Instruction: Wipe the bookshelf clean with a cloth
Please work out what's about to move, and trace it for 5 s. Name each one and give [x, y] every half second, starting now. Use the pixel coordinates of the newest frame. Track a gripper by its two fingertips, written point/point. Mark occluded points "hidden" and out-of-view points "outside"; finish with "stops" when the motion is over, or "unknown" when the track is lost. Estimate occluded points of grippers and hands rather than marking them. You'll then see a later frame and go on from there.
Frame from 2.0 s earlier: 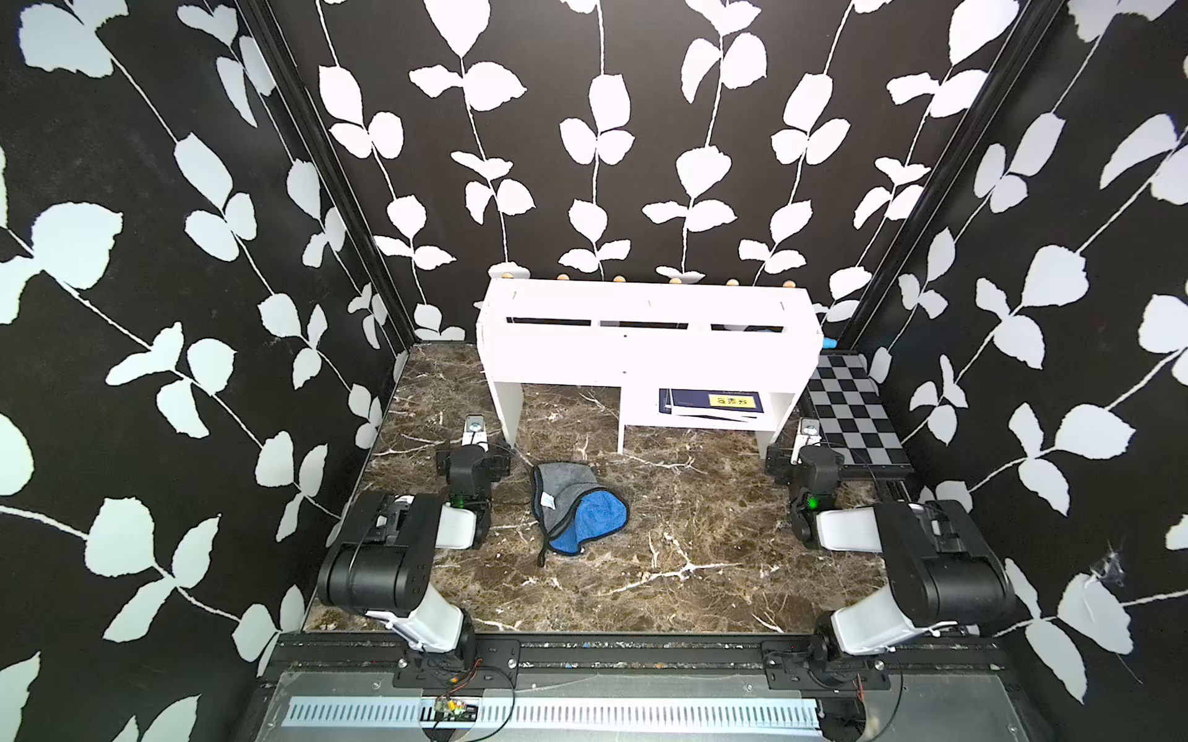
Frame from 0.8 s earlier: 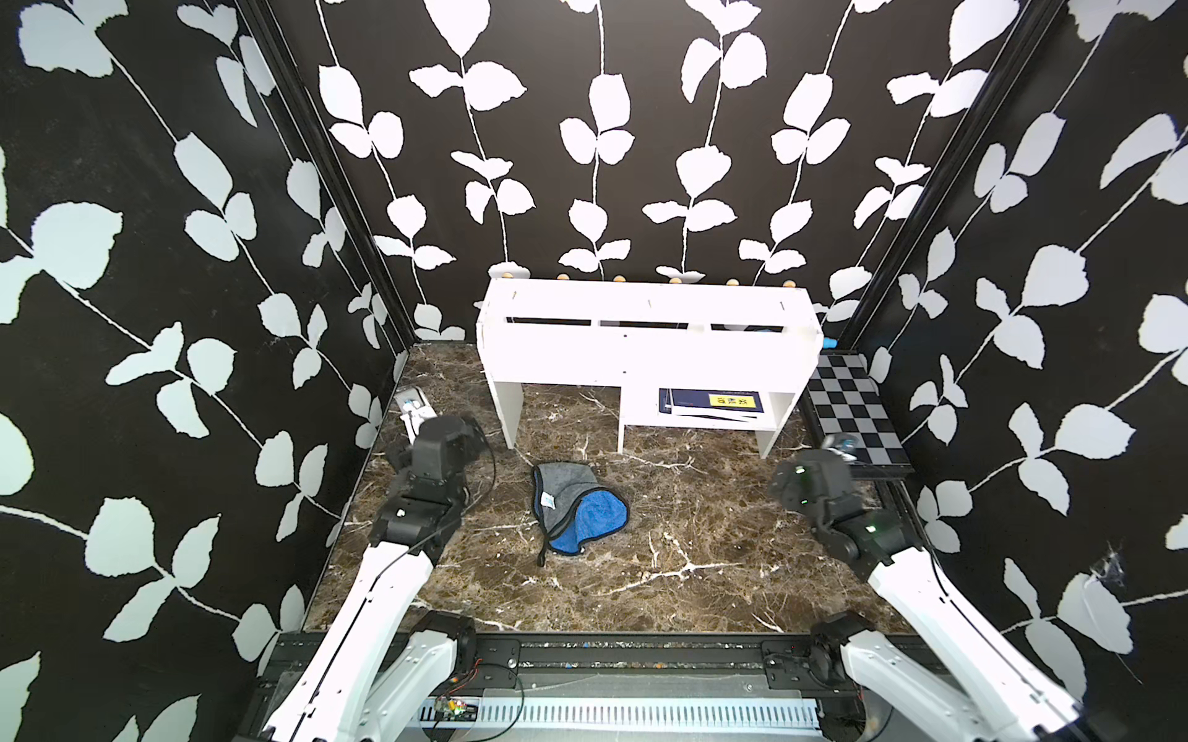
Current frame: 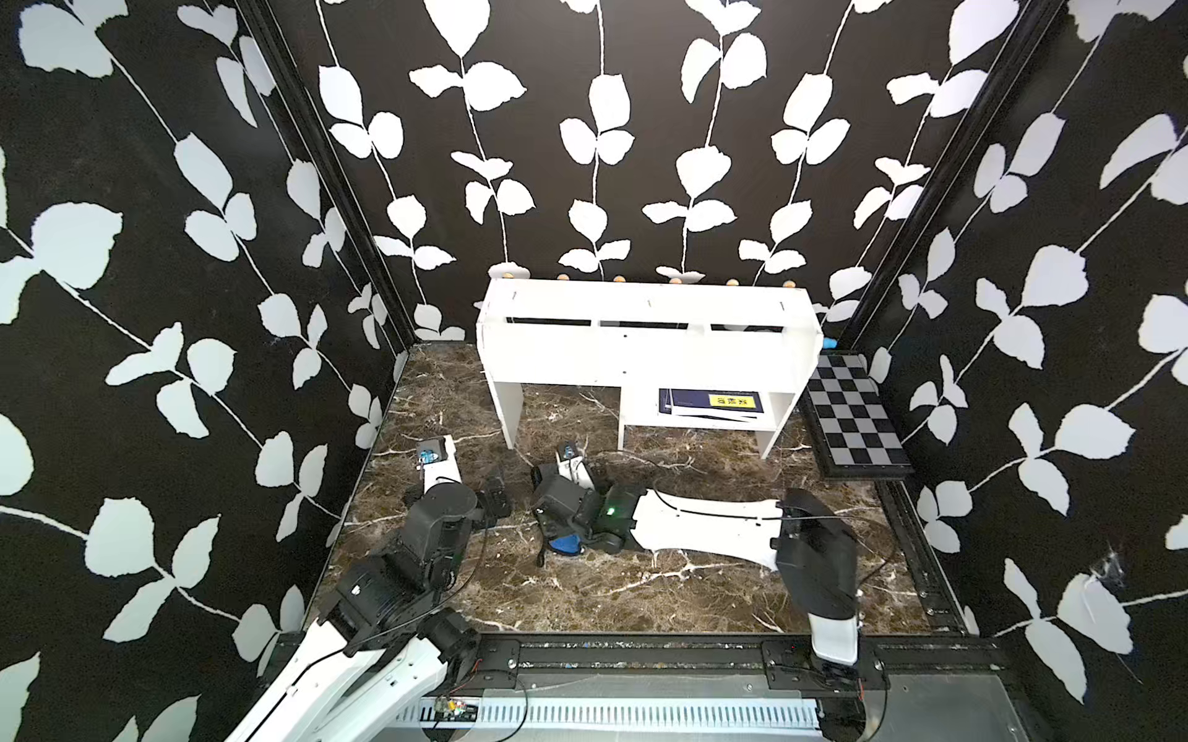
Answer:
grey and blue cloth: [575, 508] [567, 505] [592, 509] [670, 470] [697, 483] [718, 460] [733, 456] [741, 454] [748, 454] [722, 454] [663, 452]
left gripper: [499, 479]/[507, 512] [494, 473]/[500, 506] [481, 389]/[495, 421] [490, 355]/[515, 351] [492, 356]/[508, 354] stops
right gripper: [538, 497]/[546, 467] [536, 502]/[543, 486] [578, 509]/[584, 502] [665, 496]/[674, 491] [654, 510]/[662, 503] [650, 466]/[659, 458] [679, 453]/[689, 447] [702, 443]/[711, 440] [717, 447]/[727, 443] [703, 444]/[712, 440] [647, 441]/[656, 435]

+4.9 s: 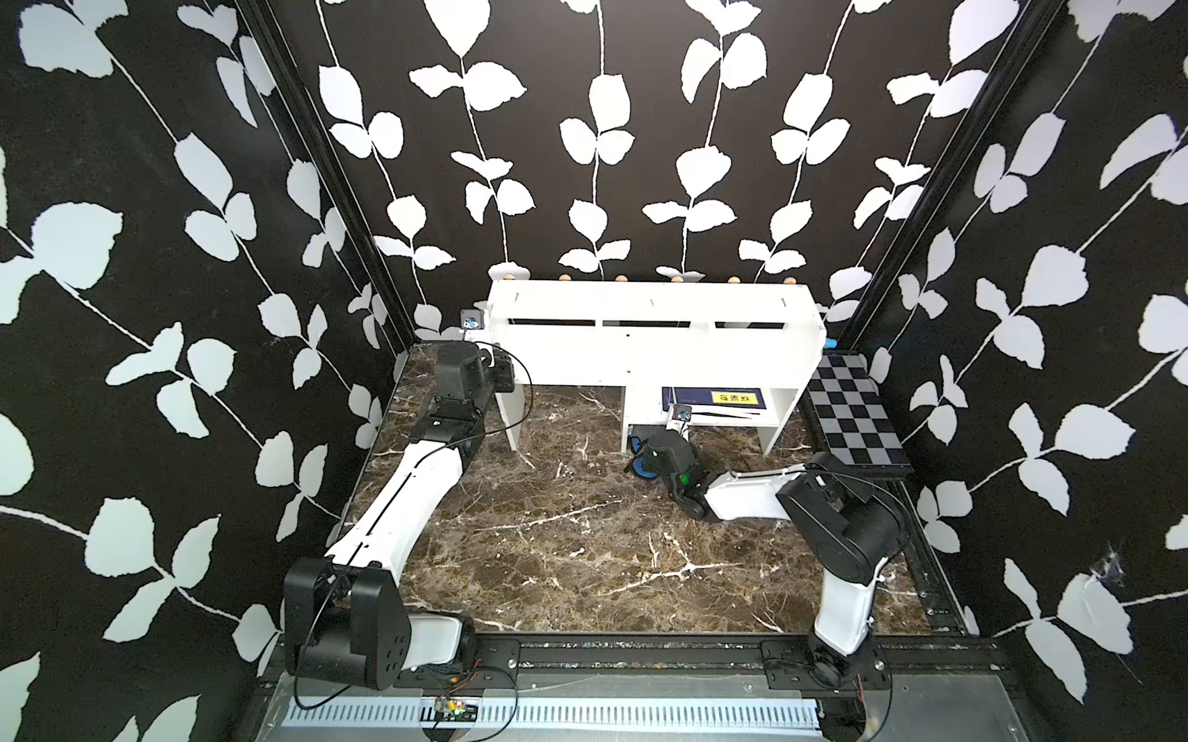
grey and blue cloth: [665, 453] [655, 451] [650, 454] [724, 451] [702, 449] [650, 417] [644, 441] [637, 423] [650, 466] [761, 438] [770, 440]
right gripper: [648, 441]/[657, 436] [644, 438]/[653, 432] [639, 447]/[648, 441] [709, 441]/[718, 438] [709, 451]/[718, 447] [655, 421]/[665, 417] [633, 447]/[642, 441] [631, 427]/[640, 421] [644, 473]/[653, 467] [748, 441]/[757, 438] [762, 440]/[771, 436]

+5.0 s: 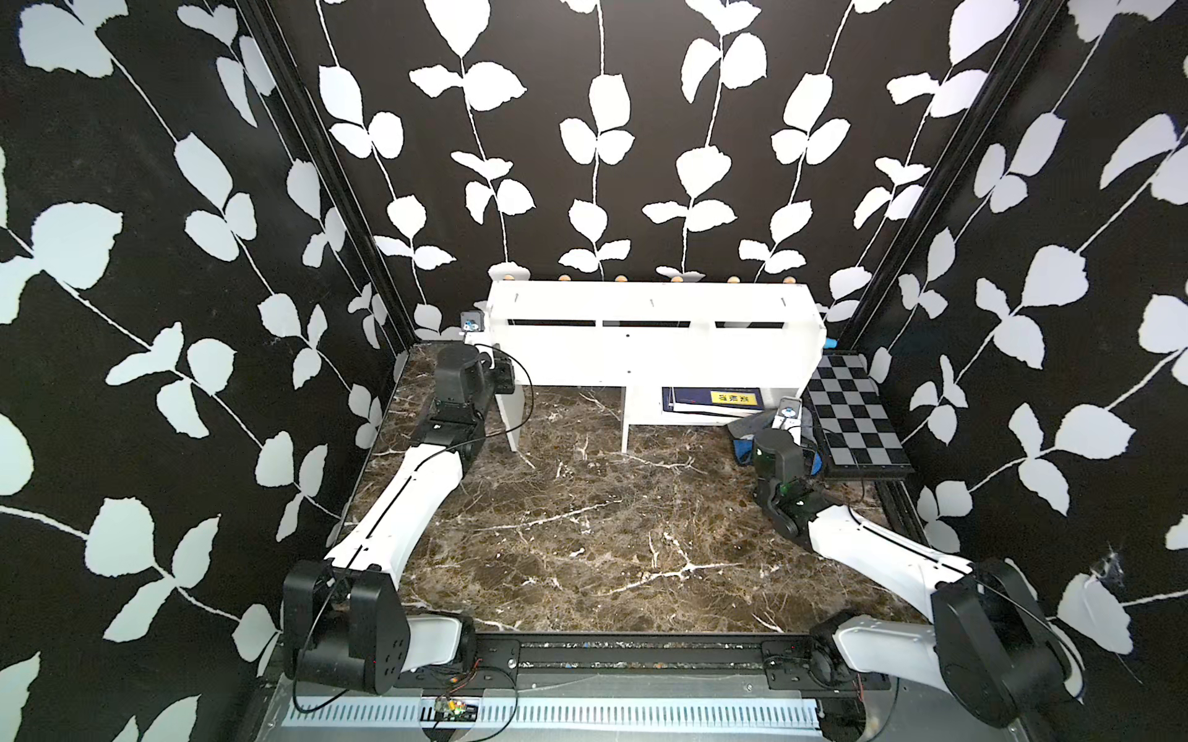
grey and blue cloth: [770, 440] [724, 466] [624, 464] [579, 451] [587, 449] [588, 449] [590, 449] [591, 445] [595, 430] [596, 410] [602, 433]
left gripper: [494, 360]/[505, 358] [494, 360]/[505, 358] [498, 371]/[512, 399] [501, 425]/[516, 458] [537, 454]/[556, 483] [562, 448]/[584, 475] [577, 447]/[596, 471] [586, 446]/[600, 460] [591, 428]/[600, 437] [597, 410]/[604, 417] [607, 433]/[614, 440]
right gripper: [763, 440]/[772, 436] [726, 475]/[735, 469] [631, 471]/[639, 464] [588, 451]/[596, 441] [720, 420]/[729, 386] [769, 390]/[779, 355] [789, 385]/[799, 364] [793, 384]/[800, 372] stops

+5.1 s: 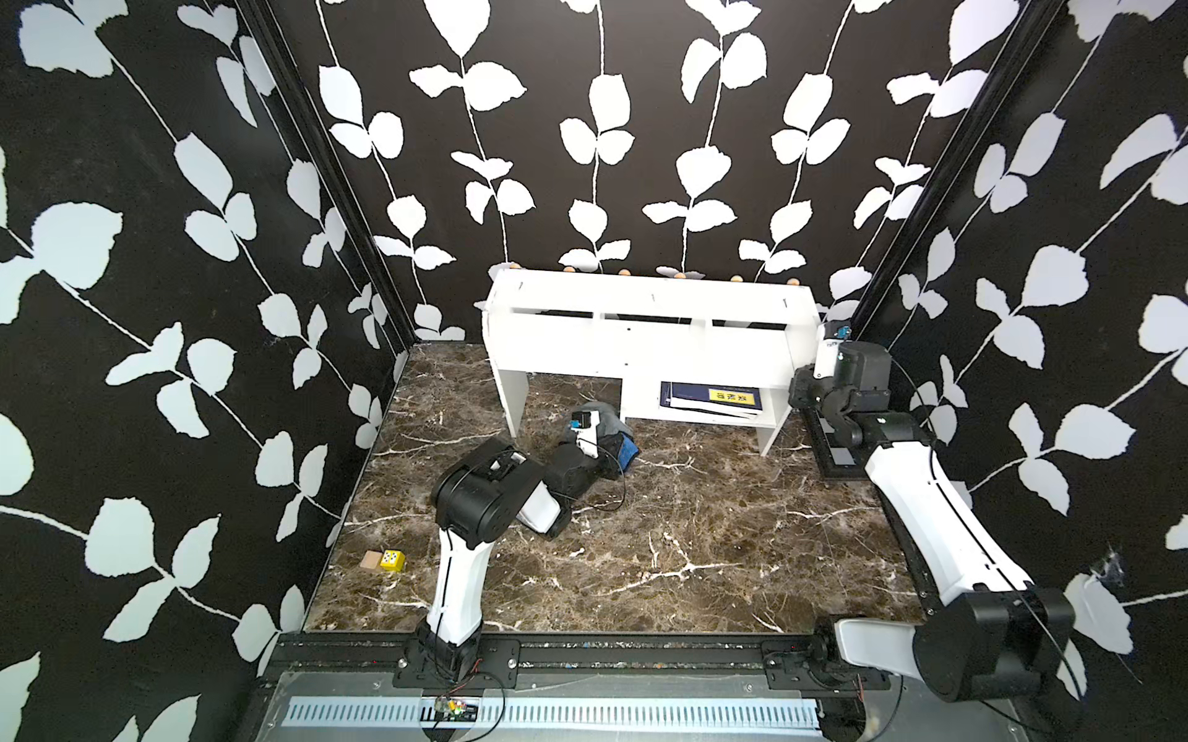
grey and blue cloth: [603, 440] [608, 420] [604, 424] [605, 412] [600, 424] [601, 411] [590, 401] [542, 403] [538, 412] [547, 417] [586, 407]
white bookshelf: [650, 347] [651, 347] [674, 355] [658, 350] stops
left gripper: [609, 440]/[616, 447] [611, 417]/[618, 424] [598, 420]/[605, 426] [609, 408]/[616, 414] [609, 429]/[617, 434] [611, 411]/[619, 416] [589, 401]/[598, 402] [544, 400]/[553, 402] [548, 416]/[556, 418] [560, 421]/[567, 424] [592, 409]/[600, 413]
right gripper: [794, 386]/[802, 375] [796, 386]/[804, 375] [820, 384]/[828, 373] [805, 381]/[812, 370] stops

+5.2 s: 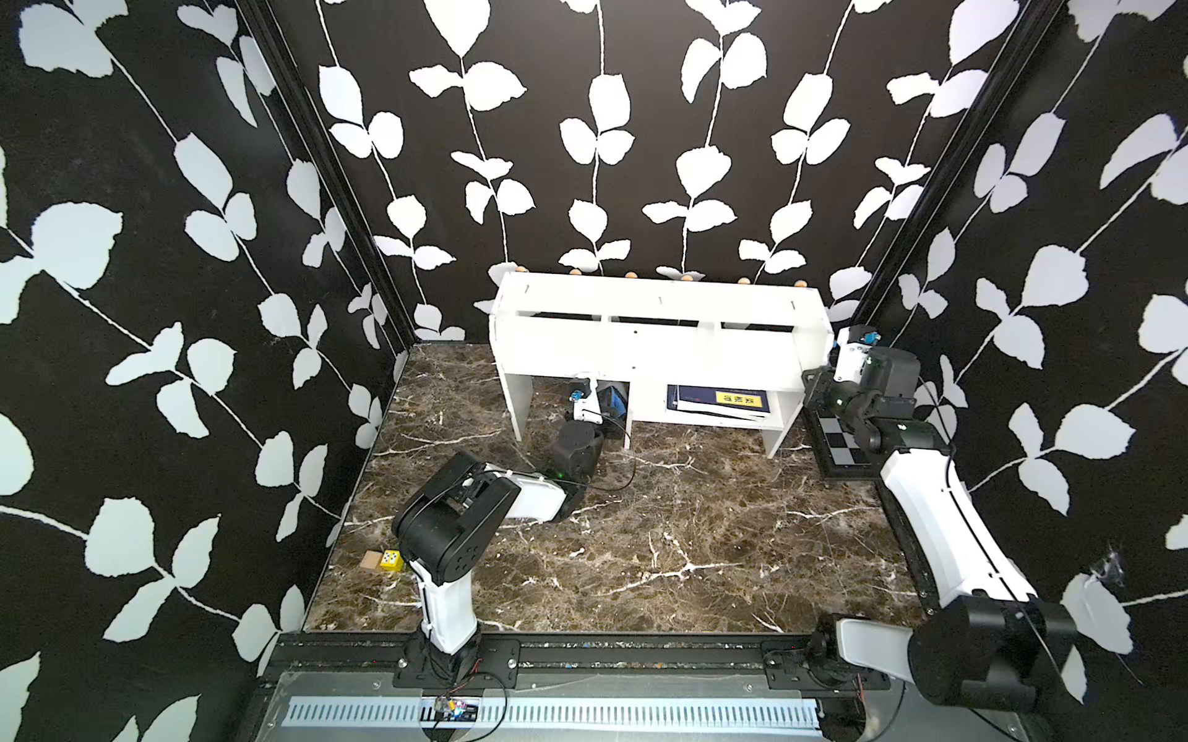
grey and blue cloth: [600, 404] [597, 421] [593, 417] [561, 406] [540, 409] [546, 420] [574, 420] [589, 403] [575, 369] [565, 344] [568, 346]
left gripper: [603, 404]/[611, 410] [602, 433]/[609, 438] [593, 429]/[600, 434] [562, 412]/[569, 416] [546, 410]/[554, 414] [553, 419]/[561, 423] [568, 423]/[577, 427] [572, 409]/[580, 416] [558, 374]/[565, 382] [552, 348]/[560, 355] [568, 349]/[575, 356]
right gripper: [807, 386]/[815, 375] [807, 386]/[815, 375] [807, 386]/[815, 375] [807, 386]/[815, 375] [807, 386]/[815, 375] [807, 386]/[815, 375] [808, 385]/[816, 374] [806, 389]/[813, 376] [779, 415]/[784, 391] [760, 436]/[763, 402] [758, 436]/[758, 400]

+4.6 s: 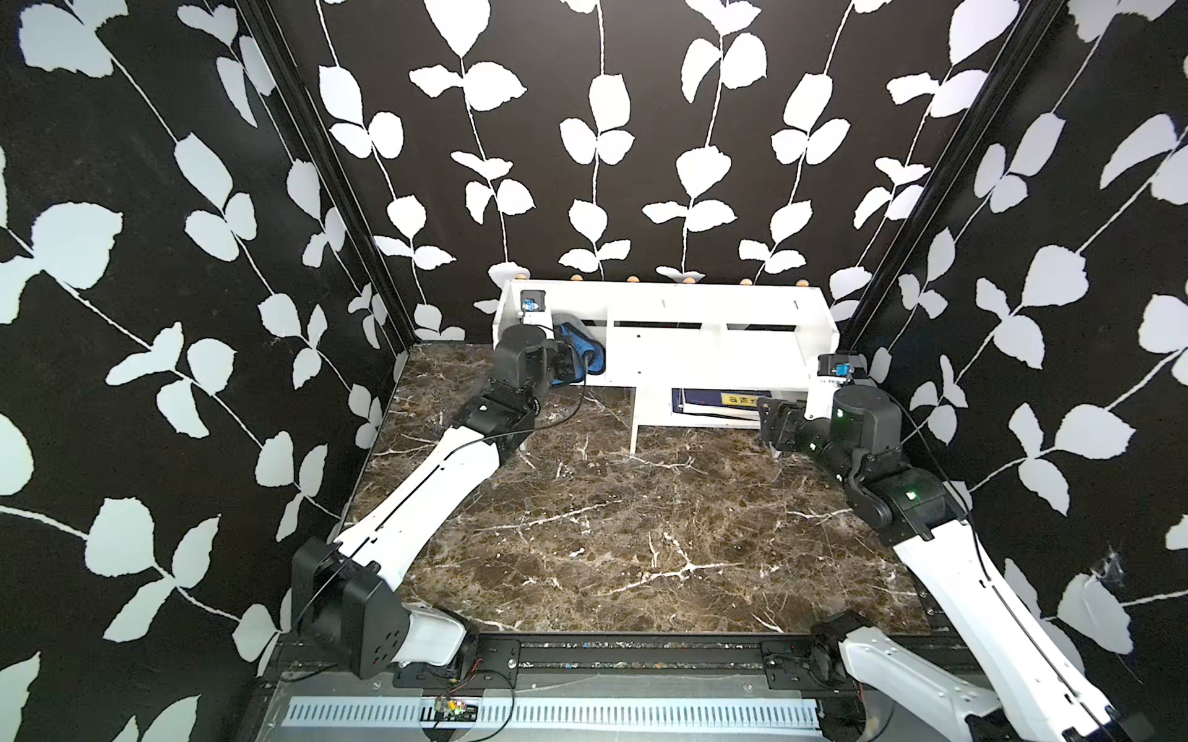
grey and blue cloth: [566, 347] [569, 345] [569, 345] [567, 345] [566, 344] [566, 331] [561, 308] [564, 338] [572, 323] [561, 328] [559, 335]
left gripper: [561, 349]/[568, 356] [570, 349]/[578, 356] [569, 348]/[576, 355] [562, 346]/[570, 353] [565, 351]/[572, 358] [567, 328]/[574, 336] [551, 328]/[559, 336] [555, 358]/[562, 365] [579, 334]/[587, 341] [555, 342]/[562, 350] [548, 354]/[556, 362]
right gripper: [763, 436]/[767, 401] [756, 436]/[755, 399] [796, 409]/[804, 372] [818, 375]/[827, 344] [817, 360]/[822, 345] [817, 360]/[822, 345] [817, 360]/[822, 345] [817, 360]/[822, 345] [817, 362]/[822, 347] [817, 362]/[822, 347] [812, 353]/[817, 339]

